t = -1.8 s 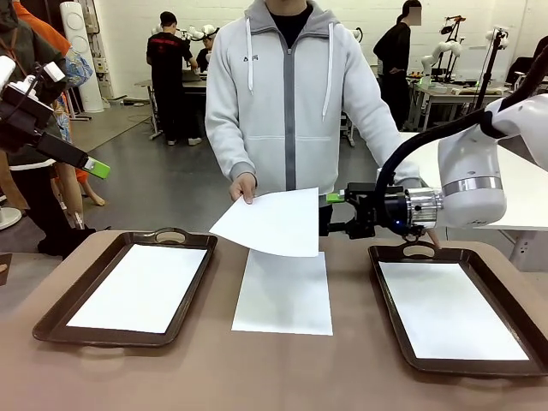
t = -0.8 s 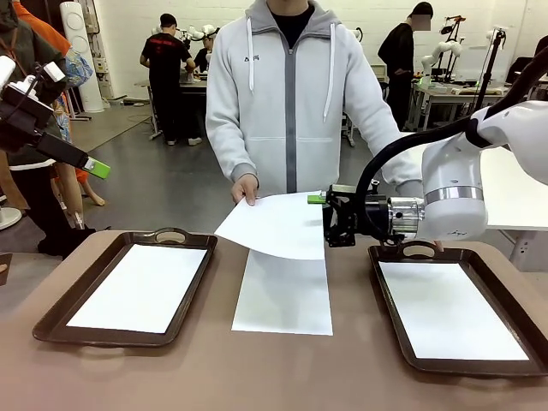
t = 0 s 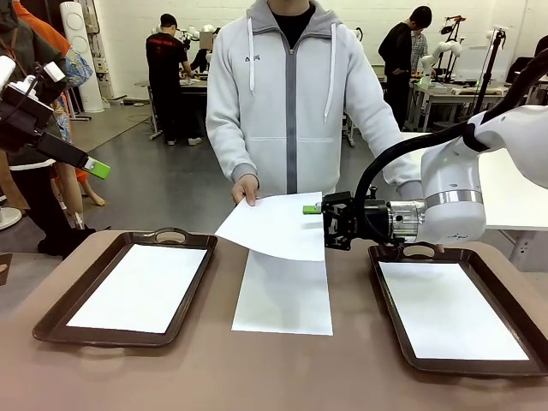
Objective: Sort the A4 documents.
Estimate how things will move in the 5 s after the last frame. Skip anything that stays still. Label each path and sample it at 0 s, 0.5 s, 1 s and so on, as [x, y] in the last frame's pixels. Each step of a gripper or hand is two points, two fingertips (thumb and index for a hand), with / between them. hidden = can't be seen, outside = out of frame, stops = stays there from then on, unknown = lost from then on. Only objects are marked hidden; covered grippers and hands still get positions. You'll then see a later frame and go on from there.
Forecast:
white A4 sheet: [281, 227] [280, 225] [280, 230] [280, 234] [293, 242] [292, 245] [292, 246] [331, 247] [380, 248] [411, 256] [416, 274]
hand on the left: [253, 205]/[246, 206] [253, 205]/[246, 205] [250, 209]/[246, 211] [247, 213]/[247, 217] [248, 223]/[246, 228] [233, 230]/[229, 232] stops
hand on the right: [422, 229]/[443, 252] [422, 229]/[443, 251] [422, 229]/[442, 251] [421, 229]/[441, 252] [421, 230]/[440, 253] [420, 231]/[439, 255] [420, 231]/[440, 254] [420, 229]/[442, 251] [421, 225]/[445, 246] [421, 223]/[447, 242] [421, 221]/[447, 241]
robot's right gripper: [302, 230]/[302, 212] [301, 223]/[301, 220] [301, 223]/[301, 222] [302, 225]/[302, 224] [302, 225]/[302, 224] [302, 225]/[302, 224] [302, 225]/[302, 224] [319, 222]/[319, 221] [392, 226]/[391, 225] [428, 231]/[428, 231] [431, 251]/[431, 250]

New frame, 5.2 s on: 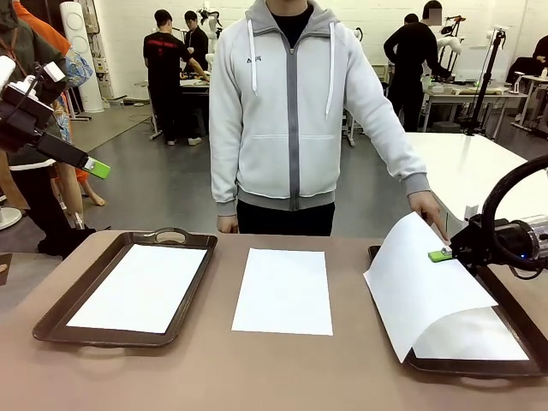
white A4 sheet: [419, 282] [430, 286] [438, 290] [438, 294] [440, 298] [442, 302] stops
hand on the right: [421, 221]/[447, 240] [420, 225]/[446, 238] [420, 227]/[445, 236] [420, 228]/[445, 237] [421, 228]/[447, 241] [418, 227]/[443, 240] [403, 218]/[413, 223] [348, 227]/[353, 233] [336, 229]/[340, 235] stops
robot's right gripper: [430, 259]/[430, 258] [446, 270]/[446, 270] [455, 278]/[455, 277] [457, 283]/[457, 283] [461, 291]/[461, 291] [467, 297]/[457, 286] [487, 302]/[464, 280] [500, 306]/[470, 281] stops

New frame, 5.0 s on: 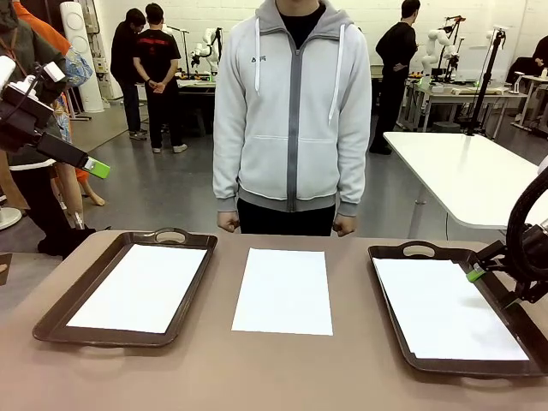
robot's right gripper: [499, 306]/[469, 281] [499, 306]/[469, 282] [474, 290]/[442, 282] [443, 257]/[423, 271] [470, 216]/[463, 228] [475, 176]/[477, 173] [469, 184]/[473, 181] [481, 185]/[484, 182] stops

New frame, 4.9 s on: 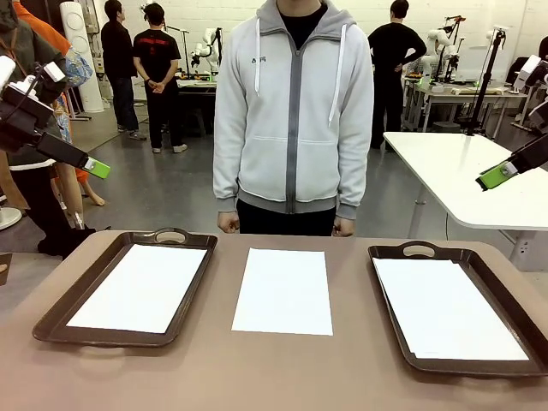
white A4 sheet: [284, 290] [284, 290] [285, 291] [279, 266] [274, 242] [270, 221] [279, 219] [279, 219] [268, 220] [254, 228] [250, 230]
hand on the left: [236, 228]/[232, 232] [243, 213]/[237, 222] [249, 244]/[248, 257] [246, 230]/[244, 240] [243, 217]/[240, 223] [243, 205]/[240, 209] [255, 200]/[252, 204] [259, 198]/[257, 202] [250, 199]/[251, 203] [239, 205]/[240, 208] [239, 205]/[241, 208]
hand on the right: [335, 230]/[338, 235] [330, 213]/[330, 220] [333, 249]/[330, 260] [322, 233]/[323, 242] [312, 217]/[316, 224] [304, 203]/[311, 209] [308, 200]/[316, 206] [325, 203]/[335, 211] [362, 214]/[377, 228] [419, 230]/[451, 242] [419, 231]/[452, 243]

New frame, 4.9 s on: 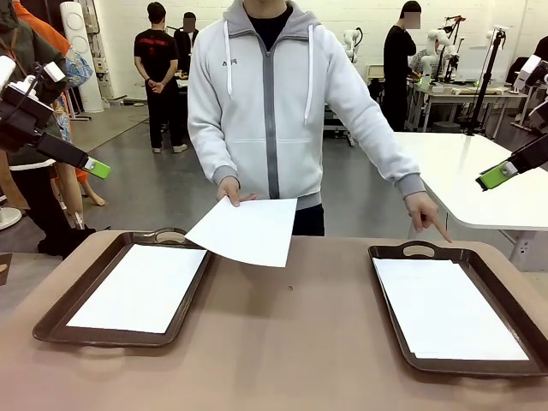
white A4 sheet: [248, 230] [258, 228] [264, 226] [269, 225] [271, 223] [277, 225] [284, 225] stops
hand on the left: [237, 205]/[239, 209] [249, 203]/[250, 206] [253, 201]/[255, 205] [257, 200]/[259, 204] [259, 199]/[261, 203] [262, 199]/[265, 203] stops
hand on the right: [418, 230]/[451, 242] [424, 232]/[456, 244] [428, 233]/[459, 247] [430, 235]/[461, 249] [432, 236]/[463, 251] stops
robot's right gripper: [481, 186]/[483, 183] [481, 186]/[483, 183] [481, 186]/[484, 183] [451, 207]/[447, 196] [400, 232]/[395, 208] [363, 235]/[363, 206] [331, 243]/[330, 213] [317, 242]/[316, 212] [308, 238]/[309, 207] [307, 237]/[307, 210] [306, 231]/[305, 218]

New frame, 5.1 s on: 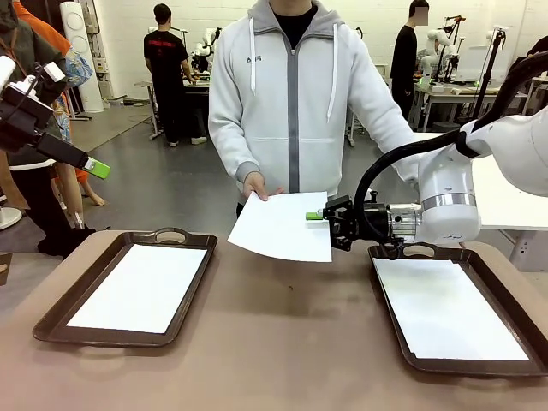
white A4 sheet: [286, 226] [284, 229] [284, 234] [290, 239] [297, 241] [295, 241] [296, 241] [338, 242] [380, 240] [407, 257] [422, 275]
hand on the left: [265, 200]/[267, 204] [265, 200]/[267, 204] [260, 202]/[261, 208] [252, 213]/[252, 219] [245, 224]/[245, 229] [237, 229]/[232, 232] stops
robot's right gripper: [305, 229]/[305, 220] [307, 223]/[307, 222] [306, 224]/[306, 224] [306, 224]/[306, 223] [306, 224]/[306, 223] [306, 224]/[306, 223] [306, 224]/[306, 223] [337, 230]/[337, 230] [390, 217]/[390, 217] [412, 232]/[412, 232] [445, 261]/[445, 261]

